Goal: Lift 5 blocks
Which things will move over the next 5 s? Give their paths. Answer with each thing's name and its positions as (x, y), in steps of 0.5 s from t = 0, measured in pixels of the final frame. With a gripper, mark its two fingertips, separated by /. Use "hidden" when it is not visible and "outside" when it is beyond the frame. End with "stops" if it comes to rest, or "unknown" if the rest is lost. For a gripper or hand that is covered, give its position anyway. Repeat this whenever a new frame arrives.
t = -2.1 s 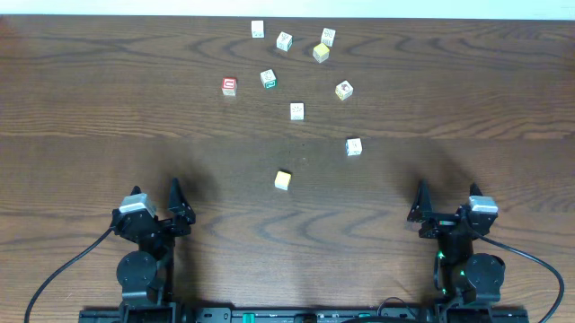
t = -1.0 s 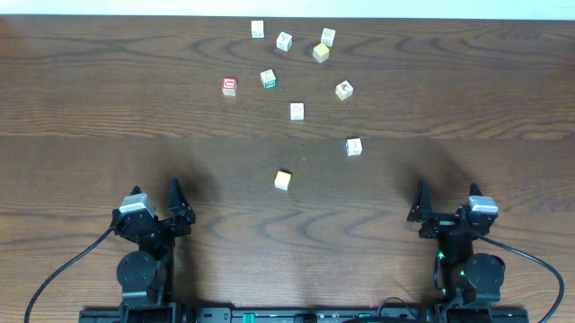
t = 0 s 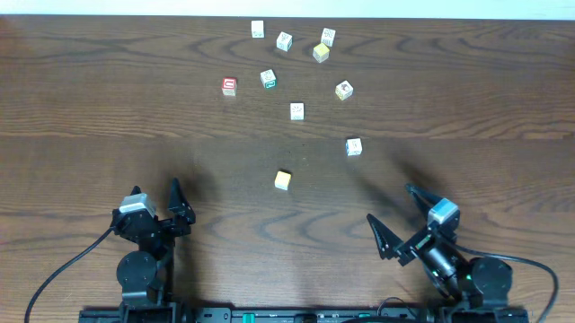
robot's right gripper: (370, 215)/(405, 187) (386, 168)/(426, 156) (378, 138)/(413, 135) (381, 123)/(428, 116) (387, 48)/(448, 33) (355, 113)/(399, 104) (350, 136)/(385, 134) (338, 146)/(373, 143) (335, 141)/(368, 138) (341, 143)/(366, 141) (349, 142)/(361, 141)

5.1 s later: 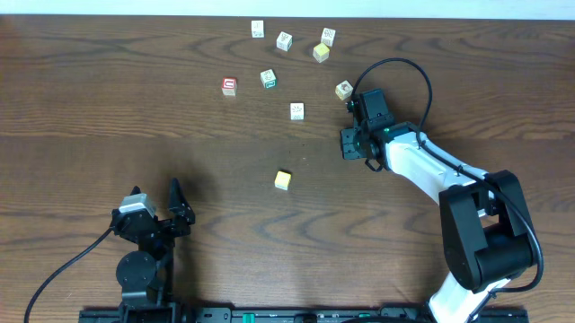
robot's right gripper: (349, 142)/(361, 141) (358, 135)/(368, 135) (346, 183)/(355, 183) (348, 197)/(357, 197) (344, 193)/(352, 194) (339, 196)/(348, 196) (333, 204)/(350, 204) (331, 199)/(349, 199) (337, 199)/(352, 199) (336, 198)/(354, 198) (310, 180)/(350, 174)

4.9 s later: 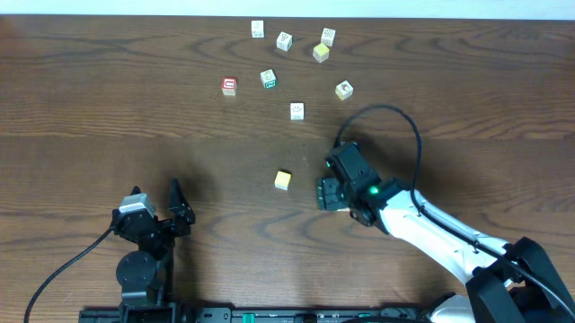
robot's right gripper: (318, 188)/(351, 184) (300, 158)/(340, 154) (285, 137)/(324, 133) (285, 105)/(318, 101) (290, 104)/(319, 101) (289, 102)/(317, 100) (292, 104)/(313, 103) (293, 104)/(314, 105) (289, 107)/(308, 107) stops

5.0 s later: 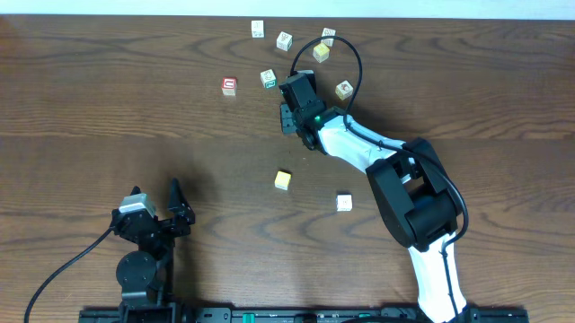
robot's right gripper: (290, 110)/(307, 109) (291, 101)/(301, 100) (292, 106)/(305, 105) (298, 109)/(306, 108) (367, 91)/(378, 91) (395, 187)/(405, 190) (366, 203)/(375, 205) (356, 199)/(365, 200) (354, 197)/(364, 197) (352, 197)/(367, 198) (358, 194)/(366, 194)

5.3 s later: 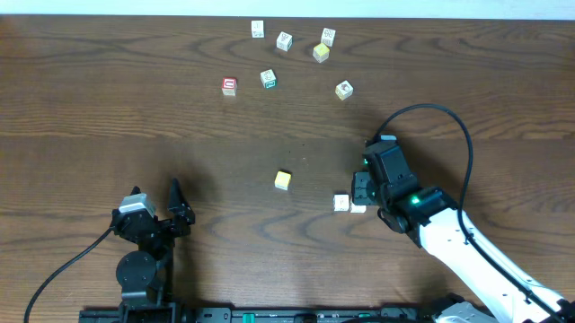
robot's right gripper: (364, 178)/(367, 178) (381, 191)/(381, 191) (379, 200)/(379, 200) (374, 204)/(374, 204) (371, 204)/(371, 204) (366, 201)/(366, 201) (363, 199)/(363, 199) (363, 199)/(363, 199) (369, 194)/(378, 195) (356, 106)/(394, 106) (335, 89)/(369, 79)

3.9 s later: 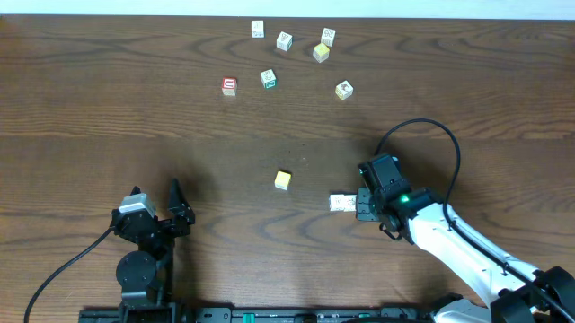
robot's right gripper: (373, 202)/(373, 202) (358, 118)/(389, 118) (338, 92)/(374, 83) (349, 85)/(380, 74) (345, 88)/(373, 76) (337, 92)/(358, 82) (331, 90)/(349, 81) (332, 90)/(349, 81) (335, 89)/(350, 81) stops

